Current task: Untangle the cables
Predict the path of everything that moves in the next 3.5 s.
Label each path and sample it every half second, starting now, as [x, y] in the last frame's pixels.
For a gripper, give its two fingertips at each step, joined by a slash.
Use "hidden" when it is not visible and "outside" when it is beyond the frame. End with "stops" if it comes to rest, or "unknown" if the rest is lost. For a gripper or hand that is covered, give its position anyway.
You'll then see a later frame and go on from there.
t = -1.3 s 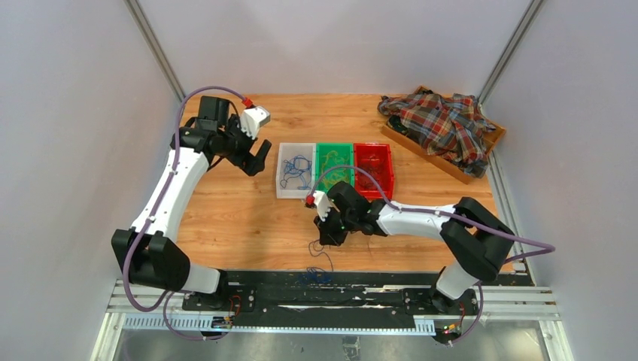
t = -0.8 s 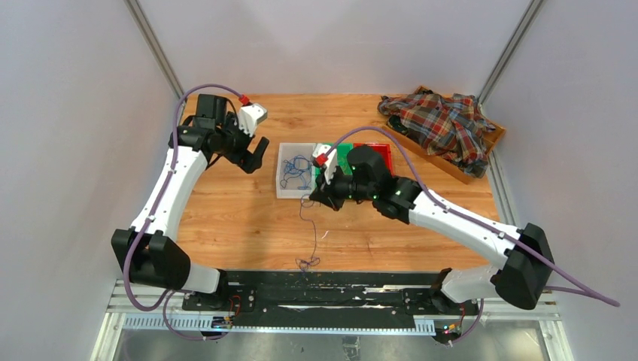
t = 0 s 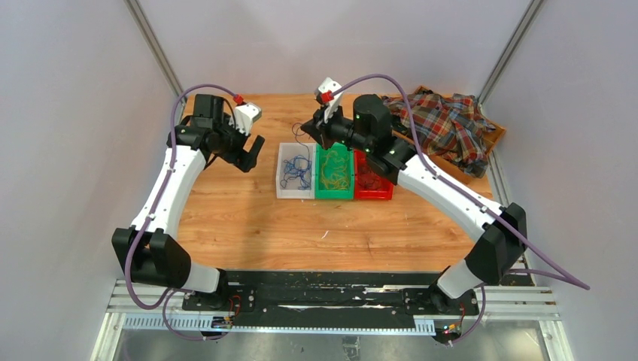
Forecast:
thin blue cable: [300, 153] [298, 160] [297, 167] [295, 173] stops
robot's left gripper: [232, 148]/[255, 164] [229, 149]/[252, 164] [226, 149]/[250, 163] [224, 150]/[249, 164] [232, 164]/[257, 173] [237, 177]/[261, 185] [230, 175]/[256, 182] [228, 172]/[255, 178]
robot's right gripper: [301, 127]/[302, 127] [294, 125]/[295, 125] [296, 163]/[296, 163] [292, 165]/[307, 150] [336, 151]/[359, 138] [443, 177]/[469, 187] [432, 189]/[459, 194] [424, 182]/[452, 185]

